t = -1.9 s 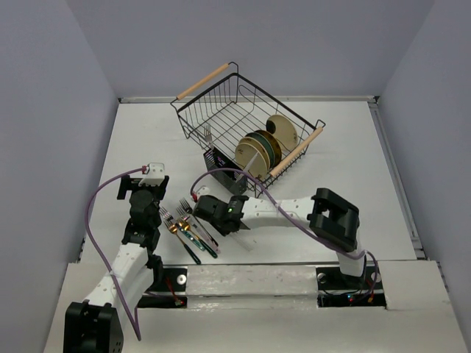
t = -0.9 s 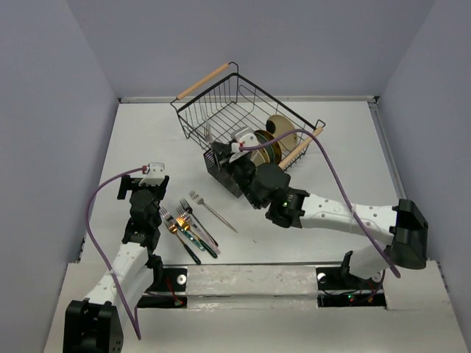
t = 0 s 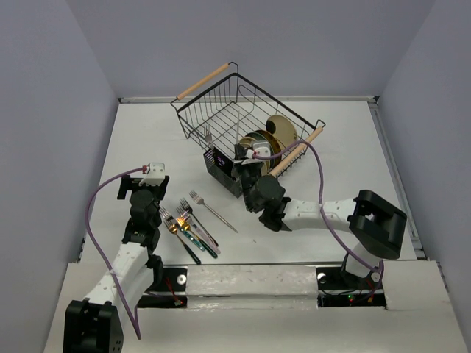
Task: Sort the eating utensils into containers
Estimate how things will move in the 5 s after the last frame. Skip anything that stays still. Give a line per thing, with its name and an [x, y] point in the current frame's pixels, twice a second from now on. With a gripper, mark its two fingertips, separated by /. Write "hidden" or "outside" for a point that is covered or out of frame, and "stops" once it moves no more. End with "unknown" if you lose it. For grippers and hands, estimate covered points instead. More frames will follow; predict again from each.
silver knife: [237, 141] [233, 153] [230, 159] hidden hidden hidden hidden hidden hidden hidden [244, 171]
robot's left gripper: [124, 178]/[150, 179] [124, 178]/[150, 179] [124, 178]/[150, 179] [124, 178]/[150, 179] [124, 178]/[150, 178] [124, 178]/[150, 178] [123, 177]/[150, 178] [123, 177]/[150, 178] [123, 177]/[150, 178] [121, 178]/[147, 177] [92, 188]/[117, 176]
robot's right gripper: [235, 143]/[235, 143] [231, 157]/[231, 157] [227, 161]/[235, 159] [208, 148]/[235, 141] [210, 134]/[238, 127] [223, 131]/[247, 124] [240, 136]/[263, 129] [258, 135]/[284, 131] [204, 158]/[227, 141] [188, 219]/[199, 203] [199, 219]/[211, 206]

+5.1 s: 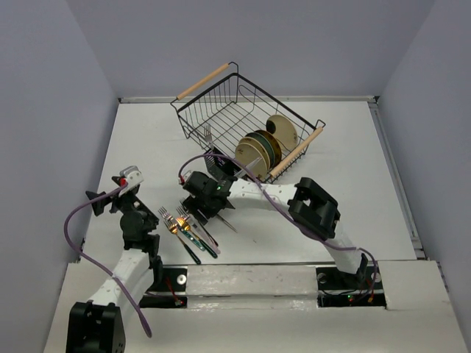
all-silver fork: [213, 211] [210, 213] [197, 196] [196, 122] [207, 131] [211, 142] [211, 148] stops
robot's right gripper: [201, 220]/[213, 208] [209, 213]/[209, 213] [197, 195]/[197, 195] [194, 117]/[194, 117] [206, 125]/[206, 125] [212, 142]/[213, 142] [205, 150]/[221, 142] [180, 187]/[189, 178] [200, 220]/[205, 215] [200, 223]/[204, 219] [198, 228]/[201, 224]

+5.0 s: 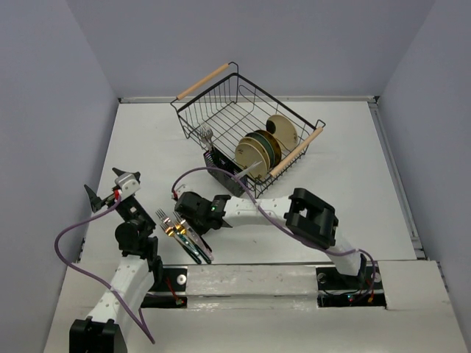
black fork: [194, 227] [191, 227] [190, 227] [190, 227] [190, 227] [199, 221] [208, 216] [201, 201] [196, 140] [210, 130] [212, 147]
robot's right gripper: [197, 228]/[201, 224] [196, 225]/[200, 222] [193, 228]/[197, 224] [188, 227]/[193, 222] [187, 227]/[192, 223] [201, 216]/[202, 215] [205, 213]/[205, 213] [201, 203]/[201, 203] [194, 134]/[194, 134] [210, 120]/[210, 120] [210, 144]/[210, 144]

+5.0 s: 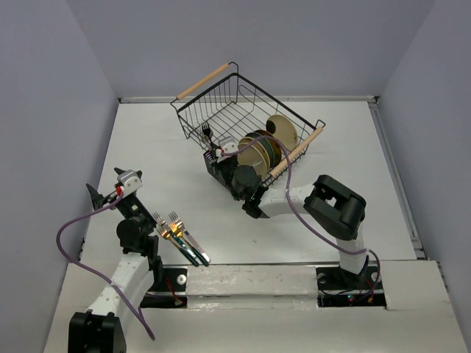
silver fork with pink handle: [191, 238] [191, 238] [191, 238] [191, 238] [192, 235] [196, 227] [201, 209] [208, 148] [207, 133] [206, 141] [208, 147]
robot's right gripper: [210, 144]/[210, 144] [196, 157]/[214, 146] [183, 204]/[197, 190] [189, 240]/[197, 231] [191, 237]/[197, 231] [198, 231]/[200, 230] [209, 217]/[210, 216] [202, 141]/[204, 139] [205, 135]/[207, 134] [207, 143]/[208, 142] [208, 146]/[215, 143]

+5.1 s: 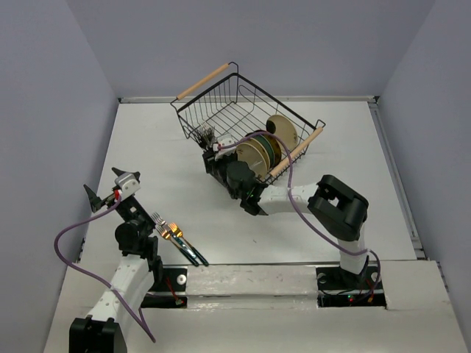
gold fork with dark green handle: [189, 244] [189, 244] [189, 244] [189, 244] [189, 244] [189, 244] [192, 243] [197, 239] [204, 234] [209, 221] [209, 177]
robot's right gripper: [204, 150]/[219, 144] [203, 157]/[225, 148] [192, 172]/[212, 157] [185, 245]/[191, 238] [187, 248]/[193, 242] [190, 250]/[194, 246] [191, 248]/[194, 246] [199, 245]/[202, 243] [201, 238]/[201, 238] [215, 224]/[215, 224] [195, 174]/[195, 174]

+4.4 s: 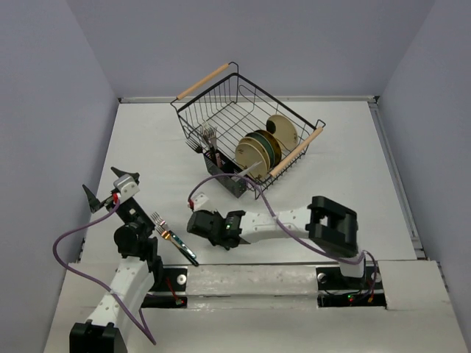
gold fork with dark green handle: [209, 230] [209, 186] [209, 141] [208, 133] [208, 145] [208, 153] stops
robot's right gripper: [214, 230]/[214, 230] [193, 183]/[193, 183] [209, 130]/[209, 130] [210, 141]/[210, 141] [214, 151]/[215, 150] [208, 155]/[220, 148] [168, 220]/[178, 208] [174, 243]/[182, 234] [173, 237]/[178, 233] stops

